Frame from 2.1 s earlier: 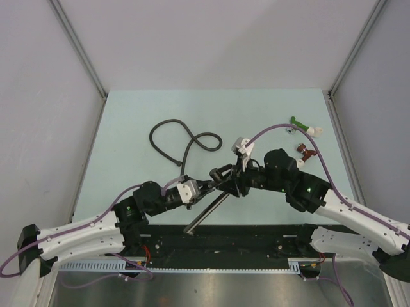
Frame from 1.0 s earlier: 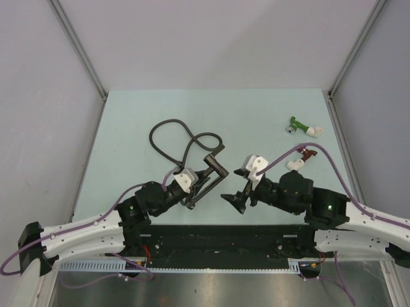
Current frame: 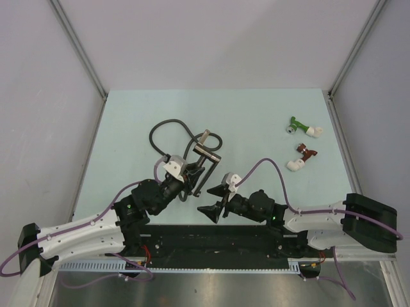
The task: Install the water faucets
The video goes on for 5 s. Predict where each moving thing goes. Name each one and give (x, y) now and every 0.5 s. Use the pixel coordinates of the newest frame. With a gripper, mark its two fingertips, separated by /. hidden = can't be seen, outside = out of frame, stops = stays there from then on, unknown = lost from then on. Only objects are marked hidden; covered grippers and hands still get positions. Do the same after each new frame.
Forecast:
dark metal faucet: (206, 162) (206, 162) (205, 162) (207, 162) (217, 177) (223, 198) (226, 209) (227, 214) (219, 228) (215, 224) (210, 200)
robot's left gripper: (200, 164)/(203, 166) (200, 164)/(204, 166) (200, 161)/(204, 164) (201, 162)/(204, 164) (212, 179)/(214, 183) (215, 197)/(216, 202) (217, 207)/(217, 211) (218, 212)/(218, 216) (216, 214)/(215, 219) (215, 208)/(215, 213) (213, 190)/(214, 195)
robot's right gripper: (198, 207)/(207, 190) (194, 205)/(201, 192) (196, 205)/(197, 201) (206, 196)/(209, 187) (231, 201)/(239, 175) (241, 212)/(241, 184) (238, 213)/(230, 190) (232, 221)/(222, 201) (227, 220)/(227, 219) (225, 213)/(224, 207) (220, 187)/(222, 182)

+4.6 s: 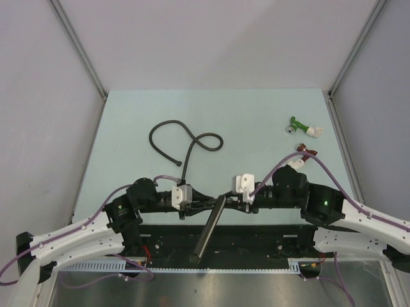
dark metal faucet: (214, 220) (208, 192) (214, 186) (221, 200) (222, 179) (221, 175) (223, 175) (227, 172) (232, 170) (233, 172) (234, 172)
robot's left gripper: (214, 202)/(215, 207) (212, 189)/(214, 193) (211, 185)/(213, 190) (215, 183)/(217, 187) (213, 179)/(216, 183) (211, 177)/(213, 181) (213, 179)/(215, 183) (209, 167)/(218, 188) (213, 171)/(220, 194) (226, 181)/(226, 198) (229, 189)/(229, 190)
robot's right gripper: (223, 203)/(223, 196) (220, 184)/(222, 180) (219, 180)/(222, 177) (221, 186)/(230, 168) (217, 195)/(230, 173) (228, 179)/(241, 165) (218, 173)/(221, 170) (223, 170)/(225, 167) (229, 173)/(231, 169) (230, 176)/(232, 171) (230, 177)/(232, 173)

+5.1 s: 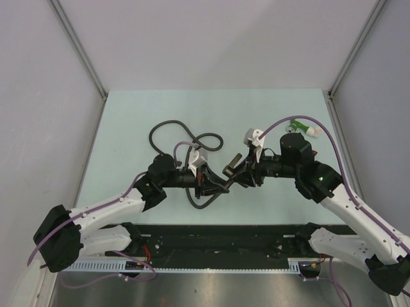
dark metal faucet: (234, 172) (235, 170) (237, 172) (240, 173) (238, 177) (237, 180) (236, 178) (235, 175) (235, 174) (239, 176) (239, 181)
robot's left gripper: (229, 188)/(229, 189) (230, 182)/(231, 184) (224, 173)/(233, 180) (207, 160)/(222, 175) (221, 177)/(226, 196) (229, 191)/(229, 201) (228, 190)/(229, 193) (223, 184)/(225, 186) (221, 178)/(224, 180) (215, 165)/(233, 179) (214, 169)/(224, 188)
robot's right gripper: (230, 177)/(232, 172) (230, 172)/(234, 168) (230, 172)/(234, 169) (236, 171)/(241, 168) (233, 179)/(237, 174) (230, 184)/(233, 179) (229, 180)/(232, 175) (226, 175)/(230, 171) (228, 172)/(232, 169) (233, 174)/(238, 171) (233, 180)/(237, 176)

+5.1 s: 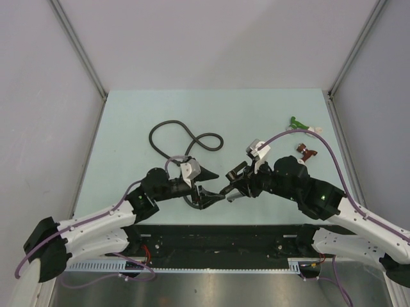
robot's left gripper: (219, 177)/(225, 196) (230, 192)/(230, 207) (230, 195)/(231, 199) (226, 189)/(229, 193) (220, 179)/(224, 182) (216, 171)/(233, 183) (208, 162)/(223, 182) (224, 187)/(227, 206) (231, 195)/(231, 205) (230, 195)/(231, 199) (227, 185)/(231, 188)

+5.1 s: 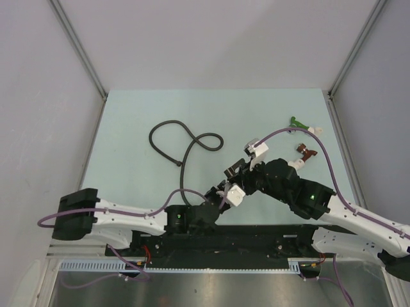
dark metal faucet: (236, 180) (241, 179) (245, 179) (244, 182) (240, 186) (237, 188) (236, 185) (238, 180) (239, 179) (241, 183) (239, 186)
robot's left gripper: (226, 182)/(230, 185) (223, 176)/(233, 183) (220, 168)/(237, 186) (225, 178)/(231, 199) (234, 196)/(234, 211) (237, 200)/(237, 204) (234, 191)/(236, 195) (229, 182)/(233, 185) (228, 179)/(233, 182) (215, 167)/(234, 184) (214, 173)/(223, 193)
robot's right gripper: (229, 179)/(234, 176) (233, 178)/(237, 175) (243, 174)/(247, 171) (238, 183)/(241, 179) (235, 187)/(237, 183) (231, 191)/(234, 186) (230, 184)/(233, 180) (231, 179)/(235, 176) (232, 178)/(237, 174) (235, 180)/(239, 177) (233, 185)/(236, 181)

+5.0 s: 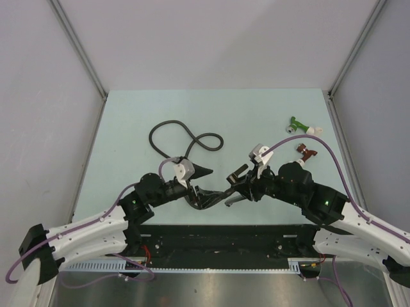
dark metal faucet: (239, 185) (235, 187) (234, 188) (237, 185) (240, 180) (242, 181) (247, 180) (244, 185) (241, 189) stops
robot's left gripper: (213, 172)/(223, 192) (229, 193)/(230, 210) (234, 201)/(234, 204) (235, 195)/(236, 199) (230, 182)/(234, 185) (224, 176)/(237, 186) (216, 171)/(230, 190) (230, 189)/(233, 209) (236, 202)/(236, 213) (236, 200)/(236, 203) (229, 191)/(231, 194)
robot's right gripper: (233, 185)/(236, 180) (230, 188)/(233, 183) (228, 190)/(231, 185) (228, 186)/(231, 182) (232, 181)/(236, 178) (234, 180)/(239, 177) (242, 178)/(246, 174) (239, 187)/(242, 182) (237, 191)/(239, 186) (236, 190)/(239, 184) (233, 180)/(237, 177)

